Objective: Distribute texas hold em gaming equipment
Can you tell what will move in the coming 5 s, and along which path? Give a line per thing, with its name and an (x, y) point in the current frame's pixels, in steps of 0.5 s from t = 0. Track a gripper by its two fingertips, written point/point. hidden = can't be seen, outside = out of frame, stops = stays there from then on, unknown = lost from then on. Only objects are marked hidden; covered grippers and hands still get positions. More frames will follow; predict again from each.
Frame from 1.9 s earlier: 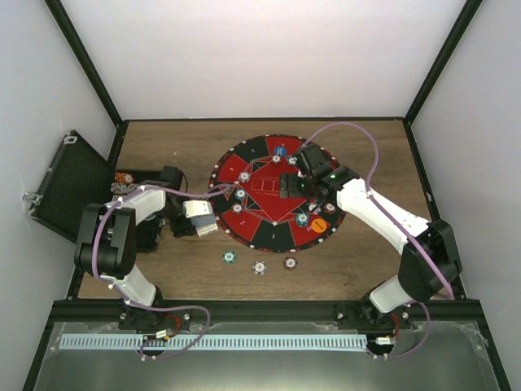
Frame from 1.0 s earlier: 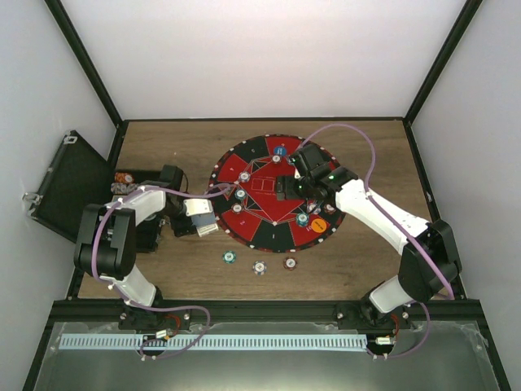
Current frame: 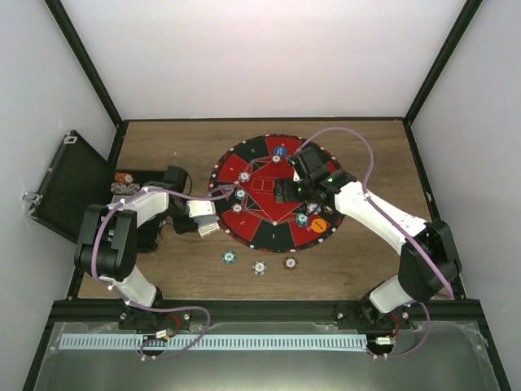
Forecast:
deck of blue-backed cards: (205, 216) (203, 215) (208, 214) (214, 212) (220, 211) stops
blue-backed playing card: (205, 215) (203, 214) (208, 213) (214, 211) (220, 210) stops
robot's left gripper: (192, 213)/(195, 230) (188, 212)/(191, 229) (195, 200)/(198, 219) (205, 203)/(206, 222) (208, 203)/(209, 222) (212, 202)/(212, 221) (213, 192)/(215, 224) (219, 194)/(221, 222) (219, 198)/(220, 222) stops
robot's right gripper: (273, 192)/(298, 190) (271, 192)/(297, 191) (244, 194)/(264, 195) (227, 201)/(240, 204) (222, 208)/(234, 211) (218, 207)/(223, 210) (218, 209)/(219, 210) stops

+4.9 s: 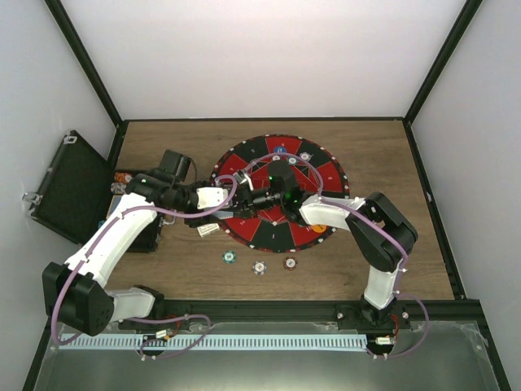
deck of blue-backed cards: (220, 211) (219, 210) (218, 209) (217, 209) (217, 209) (217, 209) (215, 208) (214, 207) (213, 207) (211, 207) (206, 206)
blue-backed playing card: (220, 210) (220, 209) (220, 209) (220, 207) (220, 207) (220, 207) (221, 205) (223, 203) (225, 202) (232, 195) (238, 182)
robot's left gripper: (218, 199)/(220, 220) (217, 199)/(219, 220) (216, 199)/(218, 220) (215, 199)/(218, 219) (215, 198)/(217, 218) (214, 198)/(217, 218) (214, 197)/(217, 217) (213, 197)/(216, 217) (213, 198)/(216, 217) (210, 199)/(213, 218) (202, 200)/(206, 219)
robot's right gripper: (216, 208)/(219, 212) (214, 206)/(220, 212) (217, 208)/(223, 212) (223, 204)/(228, 207) (217, 203)/(224, 207) (216, 205)/(222, 209) (224, 200)/(230, 204) (228, 200)/(232, 202) (232, 200)/(232, 200) (238, 196)/(238, 196) (248, 180)/(248, 180)

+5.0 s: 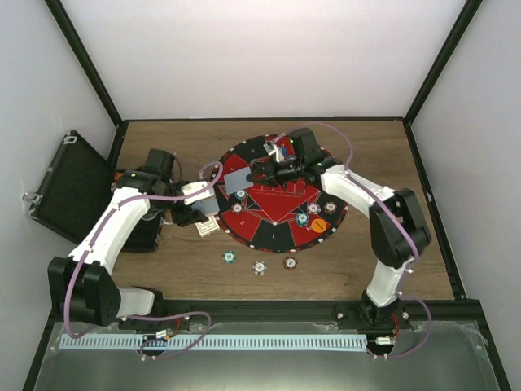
blue-backed playing card: (238, 181) (226, 179) stops
blue-backed playing card: (205, 205) (204, 206) (204, 206) (205, 205) (209, 206) (211, 207) (212, 208) (215, 207) (218, 204) (220, 202) (224, 200)
robot's right gripper: (247, 179)/(247, 179) (230, 176)/(230, 176) (233, 181)/(239, 183) (234, 171)/(248, 174) (220, 202)/(232, 207) (207, 209)/(217, 213) (204, 208)/(213, 213) (215, 205)/(222, 209) (221, 199)/(227, 202) (227, 197)/(229, 198) (235, 194)/(235, 194)

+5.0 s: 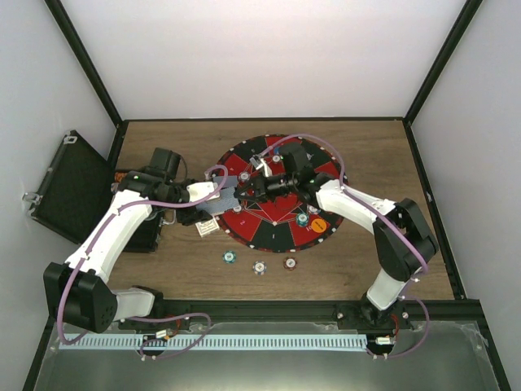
blue-backed playing card: (224, 200) (233, 191) (242, 181) (267, 150) (275, 144) stops
robot's right gripper: (236, 195)/(236, 195) (244, 186)/(244, 186) (256, 179)/(256, 179) (282, 148)/(282, 148) (289, 138)/(289, 138) (289, 138)/(296, 143) (278, 139)/(291, 146) (239, 201)/(249, 207) (217, 208)/(227, 213) (212, 207)/(220, 213) (216, 206)/(222, 211)

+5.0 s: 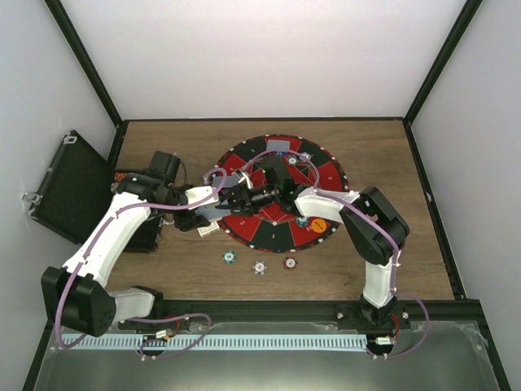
blue-backed playing card: (216, 209) (221, 206) (244, 203) (280, 198) (305, 213) (308, 224) (304, 228) stops
robot's right gripper: (217, 206)/(223, 210) (225, 203)/(227, 205) (235, 199)/(235, 199) (285, 191)/(285, 191) (313, 211)/(313, 211) (316, 221)/(316, 221) (316, 222)/(324, 227) (249, 200)/(263, 205) (223, 206)/(234, 212) (208, 207)/(219, 213) (208, 207)/(216, 212)

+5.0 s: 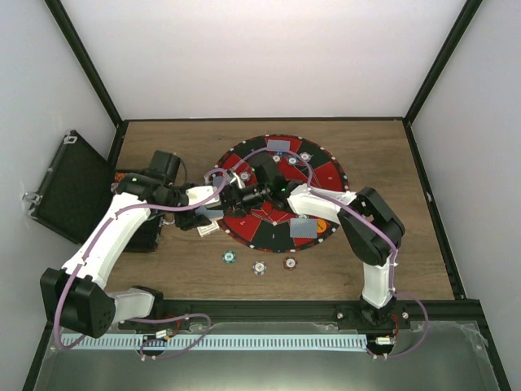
blue-backed playing card: (209, 209) (213, 209) (217, 208) (225, 202) (249, 181) (235, 173) (226, 178) stops
robot's right gripper: (209, 207)/(216, 212) (219, 205)/(225, 209) (223, 205)/(226, 207) (229, 200)/(229, 200) (257, 180)/(257, 180) (241, 168)/(241, 168) (230, 171)/(233, 174) (235, 156)/(246, 160) (227, 196)/(238, 201) (212, 204)/(222, 208) (204, 210)/(213, 214)

